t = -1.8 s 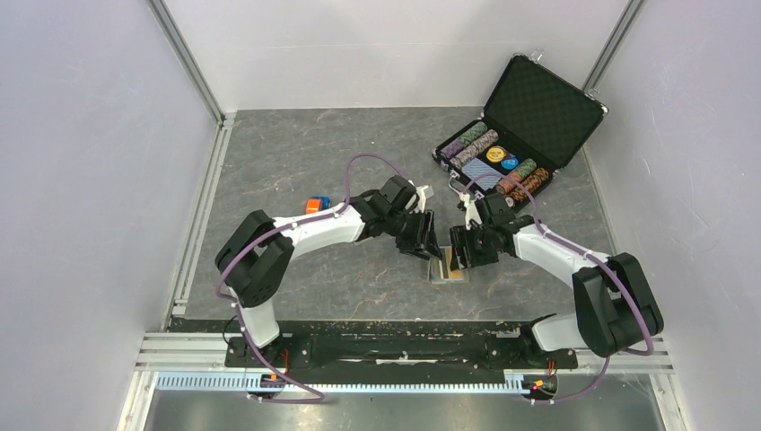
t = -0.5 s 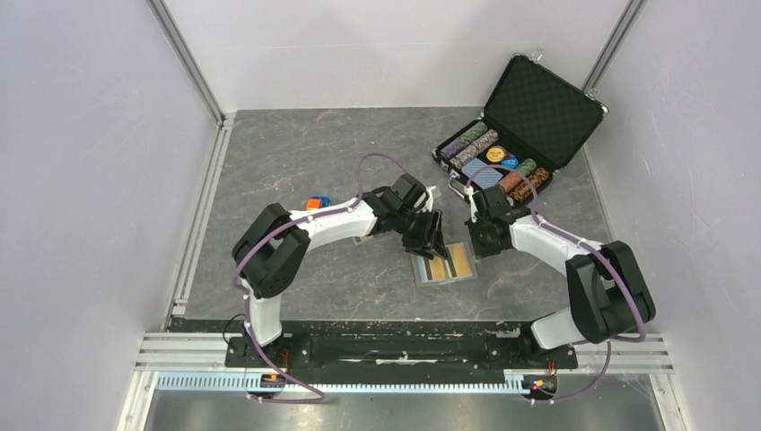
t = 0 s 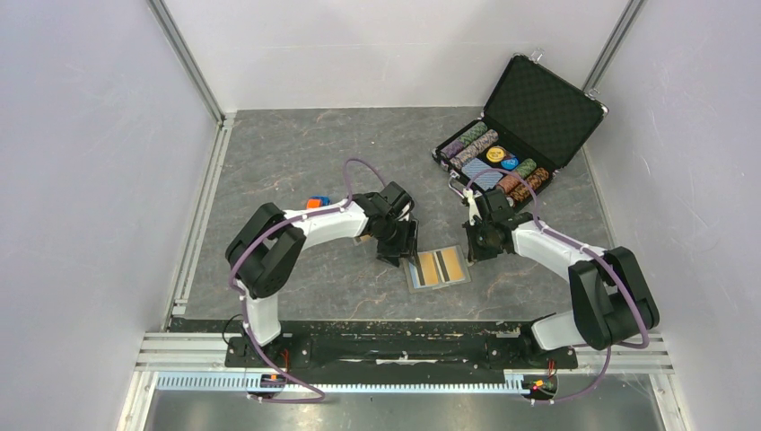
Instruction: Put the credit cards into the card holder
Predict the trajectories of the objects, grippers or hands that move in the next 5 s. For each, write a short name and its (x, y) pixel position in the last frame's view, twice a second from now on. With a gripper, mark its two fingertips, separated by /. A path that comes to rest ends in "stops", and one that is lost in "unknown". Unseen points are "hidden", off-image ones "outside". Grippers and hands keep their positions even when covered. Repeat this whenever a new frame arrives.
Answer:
grey card holder: (436, 268) (439, 269) (439, 272) (433, 281) stops
robot's left gripper: (400, 264)/(417, 264) (408, 268)/(423, 267) (417, 254)/(430, 254) (434, 265)/(445, 265) (433, 274)/(433, 274) (434, 277)/(434, 277) (433, 277)/(433, 277) (431, 273)/(434, 273) (426, 282)/(433, 282) (431, 285)/(436, 285) (434, 286)/(434, 286)
robot's right gripper: (470, 259)/(470, 259) (467, 260)/(467, 260) (464, 264)/(464, 264) (452, 276)/(452, 276) (450, 280)/(450, 280) (442, 278)/(448, 278) (434, 276)/(441, 276) stops

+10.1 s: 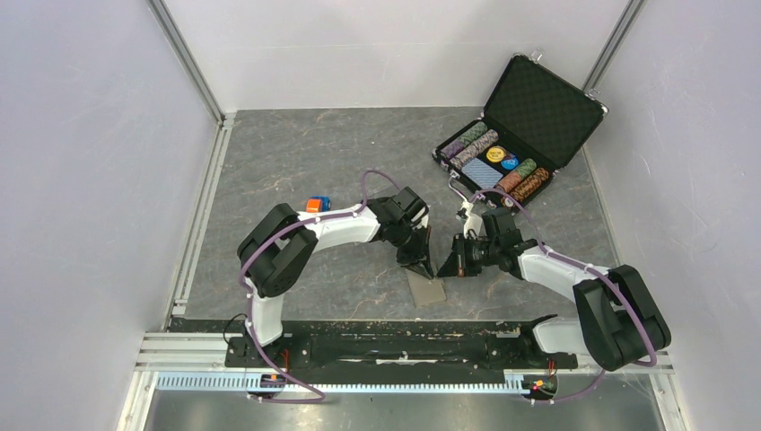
grey card holder: (426, 286) (421, 286) (416, 287) stops
robot's left gripper: (432, 277)/(432, 277) (425, 280)/(425, 280) (420, 283)/(420, 283) (416, 284)/(416, 284) (421, 277)/(421, 277) (417, 277)/(417, 277) (415, 281)/(415, 281) stops
robot's right gripper: (437, 274)/(437, 274) (437, 273)/(437, 273) (434, 277)/(434, 277) (426, 279)/(426, 279) (424, 276)/(424, 276) (424, 276)/(424, 276) (421, 279)/(422, 279) (419, 281)/(419, 281) (416, 282)/(417, 282) (417, 283)/(417, 283) (418, 278)/(419, 277)

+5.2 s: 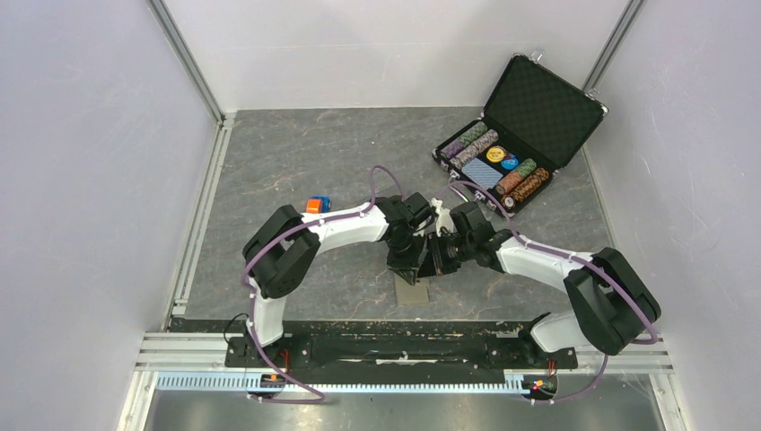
robot's left gripper: (413, 282)/(413, 282) (413, 275)/(413, 275) (410, 277)/(419, 278) (420, 277)/(423, 277) (420, 280)/(420, 280) (418, 279)/(418, 279) (416, 276)/(416, 276) (413, 280)/(413, 280) (404, 277)/(415, 279) (388, 275)/(404, 275) (396, 281)/(396, 281)

